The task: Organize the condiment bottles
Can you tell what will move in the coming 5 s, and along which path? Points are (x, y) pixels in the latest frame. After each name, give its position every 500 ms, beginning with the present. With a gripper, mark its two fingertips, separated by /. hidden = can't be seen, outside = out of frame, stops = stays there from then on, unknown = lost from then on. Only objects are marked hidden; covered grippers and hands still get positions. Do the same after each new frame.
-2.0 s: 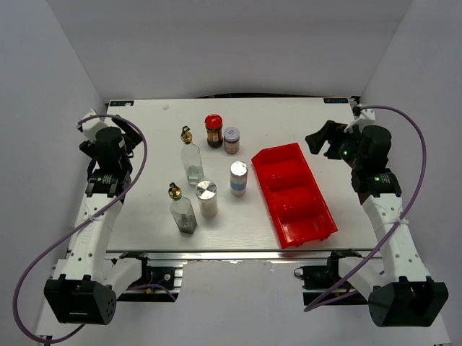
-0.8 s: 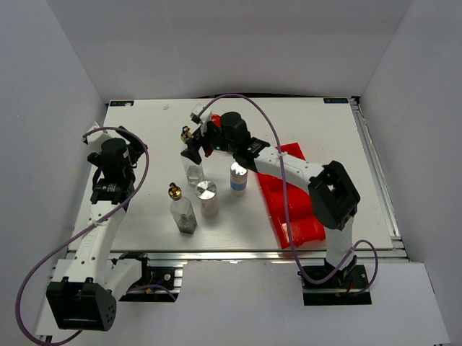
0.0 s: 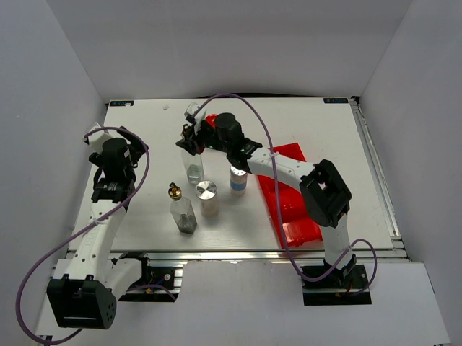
clear glass bottle with gold spout: (191, 159) (218, 148) (257, 134) (293, 126) (291, 137) (290, 142) (290, 144) (290, 144) hidden (290, 144) (290, 144)
robot's left gripper: (118, 156)/(136, 139) (117, 156)/(136, 139) (108, 151)/(127, 133) (108, 152)/(127, 133) (110, 152)/(128, 135) (109, 153)/(128, 135) (110, 155)/(129, 137) (110, 153)/(129, 135) (125, 154)/(144, 138) (131, 153)/(150, 139) (129, 153)/(148, 138)
robot's right gripper: (177, 142)/(181, 134) (166, 114)/(171, 105) (226, 59)/(235, 53) (284, 87)/(294, 82) (286, 116)/(295, 113) (287, 123)/(295, 121) (283, 120)/(300, 115) (286, 112)/(309, 101) (224, 176)/(228, 148) (184, 215)/(183, 188) (168, 207)/(175, 184)

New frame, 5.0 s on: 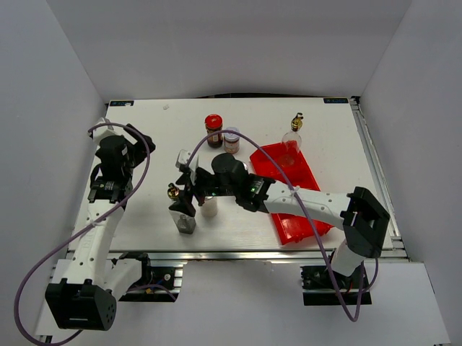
gold-spout bottle with dark contents: (182, 212) (181, 210) (187, 211) (214, 214) (251, 190) (271, 156) (271, 142) (272, 146) (273, 149) stops
robot's left gripper: (129, 153)/(148, 138) (129, 156)/(148, 141) (125, 157)/(144, 141) (125, 157)/(144, 141) (125, 154)/(143, 139) (126, 149)/(145, 134) (127, 148)/(146, 133) (128, 148)/(147, 133) (129, 148)/(148, 133) (135, 147)/(154, 133) (164, 161)/(185, 152)
robot's right gripper: (168, 207)/(175, 184) (166, 198)/(169, 188) (166, 202)/(168, 193) (197, 202)/(200, 191) (250, 160)/(258, 154) (267, 126)/(277, 122) (268, 116)/(277, 112) (269, 130)/(278, 126) (267, 127)/(282, 121) (276, 118)/(300, 108) (227, 151)/(243, 131)

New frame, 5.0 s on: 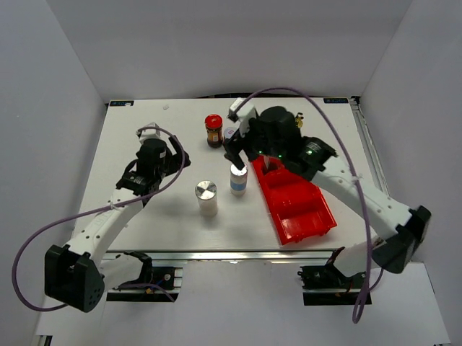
plain white shaker with steel lid: (207, 199) (207, 199) (207, 199) (206, 195) (226, 202) (279, 182) (299, 179) (301, 180) hidden hidden (301, 180)
robot's left gripper: (165, 163)/(187, 155) (155, 183)/(176, 173) (151, 187)/(173, 176) (150, 187)/(172, 176) (152, 182)/(173, 171) (164, 176)/(184, 166) (167, 175)/(188, 166) (167, 174)/(188, 165) (165, 171)/(186, 162) stops
robot's right gripper: (225, 154)/(241, 135) (212, 199)/(219, 176) (206, 207)/(213, 185) (199, 198)/(207, 180) (218, 202)/(228, 184) (277, 171)/(297, 165) (291, 177)/(311, 174) (290, 169)/(313, 165) (244, 178)/(262, 162) (231, 182)/(249, 169) (231, 176)/(244, 167)

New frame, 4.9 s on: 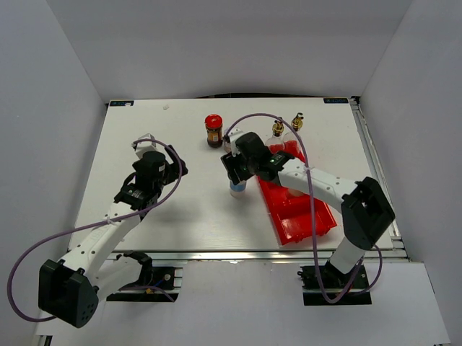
blue-label shaker: (238, 178) (266, 177) (281, 181) (283, 185) stops
dark sauce jar with red lid: (214, 130) (214, 130) (214, 130) (214, 130) (214, 130) (214, 130) (214, 130) (214, 130) (212, 130) (216, 147) (238, 184)
robot's left gripper: (162, 172)/(183, 162) (162, 171)/(183, 162) (162, 171)/(183, 162) (162, 171)/(183, 162) (163, 169)/(184, 160) (166, 168)/(187, 159) (163, 158)/(185, 149) (158, 157)/(180, 148) (157, 157)/(179, 147) (155, 157)/(177, 147) (154, 153)/(175, 142)
robot's right gripper: (229, 176)/(242, 167) (253, 167)/(268, 159) (273, 176)/(289, 170) (272, 181)/(289, 175) (267, 180)/(289, 171) (246, 171)/(264, 156) (211, 140)/(228, 128) (208, 132)/(224, 120) (203, 128)/(216, 118) (204, 143)/(215, 131) (228, 181)/(240, 166)

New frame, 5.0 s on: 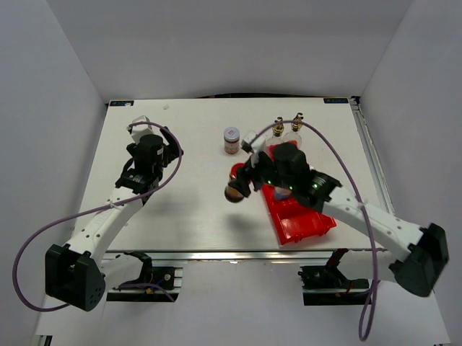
dark sauce jar with red lid: (237, 183) (274, 213) (295, 207) (307, 209) (311, 210) stops
robot's left gripper: (154, 153)/(175, 142) (157, 151)/(178, 141) (159, 153)/(180, 143) (160, 150)/(181, 141) (162, 151)/(184, 142) (160, 151)/(182, 142) (159, 149)/(181, 140) (157, 147)/(179, 138) (145, 158)/(167, 146) (131, 168)/(151, 153) (128, 168)/(148, 152)
robot's right gripper: (228, 181)/(240, 166) (264, 206)/(279, 195) (286, 197)/(306, 192) (301, 195)/(322, 196) (305, 197)/(325, 200) (303, 196)/(326, 200) (300, 189)/(325, 192) (267, 175)/(290, 166) (222, 161)/(242, 150) (220, 132)/(240, 126) (223, 140)/(237, 135)

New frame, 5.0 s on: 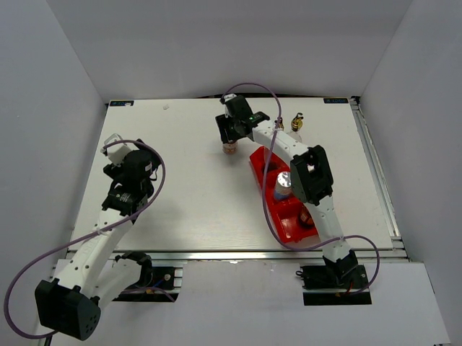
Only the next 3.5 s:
small jar with white lid: (230, 141) (225, 172) (253, 201) (279, 210) (290, 217) stops
robot's right gripper: (223, 140)/(236, 135) (218, 167)/(231, 158) (248, 204)/(262, 195) (276, 209)/(293, 203) (284, 212)/(301, 208) (275, 211)/(297, 206) (270, 190)/(293, 185) (325, 164)/(352, 173)

